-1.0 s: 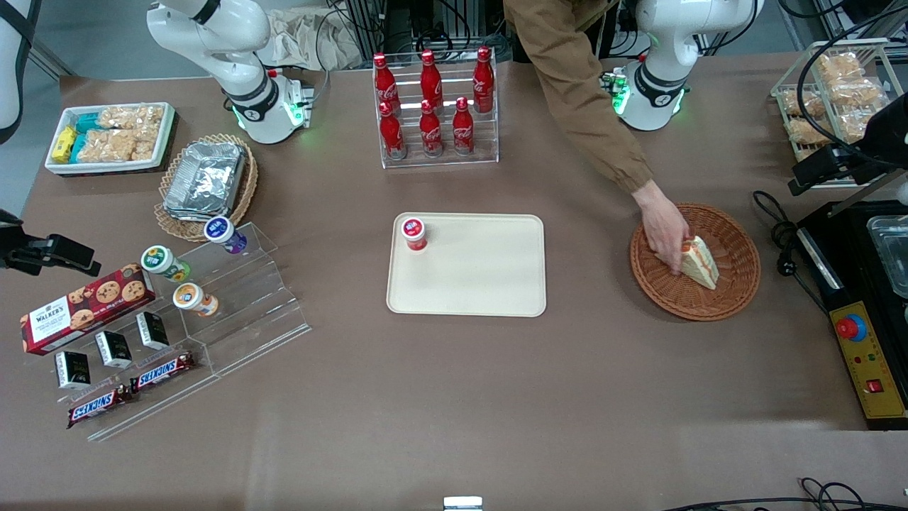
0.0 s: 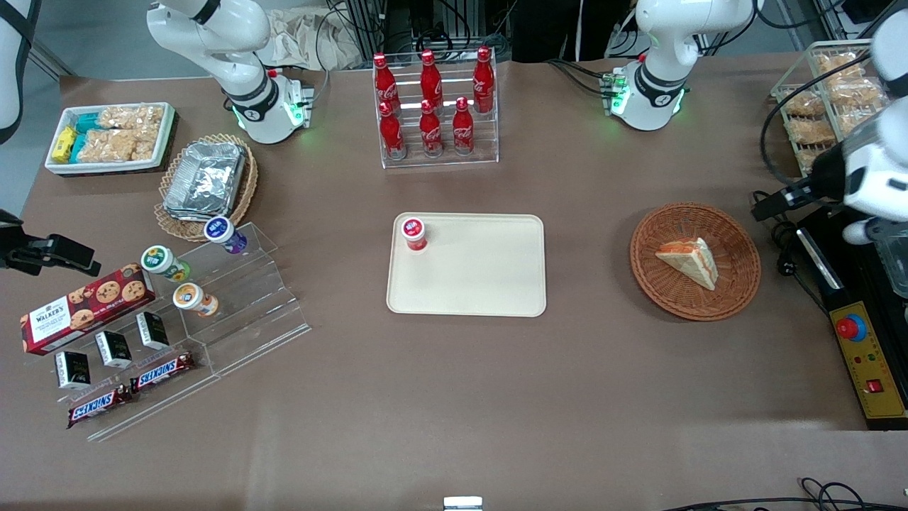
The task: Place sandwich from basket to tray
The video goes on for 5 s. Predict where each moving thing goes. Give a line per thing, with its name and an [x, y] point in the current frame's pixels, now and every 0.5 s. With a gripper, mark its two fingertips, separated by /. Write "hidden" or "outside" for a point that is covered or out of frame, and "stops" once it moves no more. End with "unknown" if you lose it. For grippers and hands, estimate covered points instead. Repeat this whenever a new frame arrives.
triangular sandwich: [690, 261] [690, 261] [690, 261] [690, 261] [685, 262] [711, 244] [719, 210] [673, 218] [599, 247] [534, 274] [524, 283]
gripper: [756, 217]/[801, 198] [715, 231]/[748, 211] [691, 255]/[716, 233] [681, 269]/[700, 248] [677, 268]/[686, 258] [709, 244]/[716, 237] [734, 200]/[747, 195] [638, 177]/[653, 176] [571, 225]/[583, 227] [526, 255]/[537, 257] [516, 265]/[526, 266]

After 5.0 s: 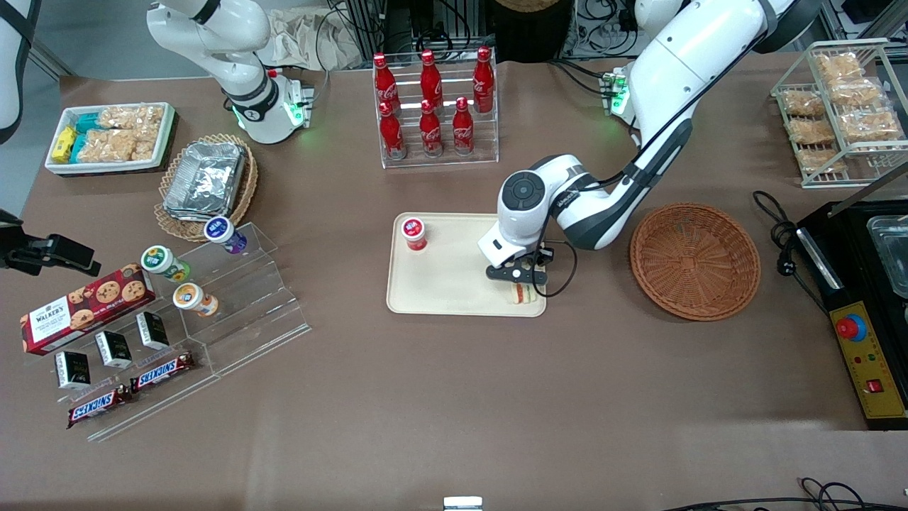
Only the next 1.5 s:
gripper: [516, 265]/[526, 266] [510, 266]/[533, 268] [506, 270]/[545, 271] [551, 258]/[598, 246]

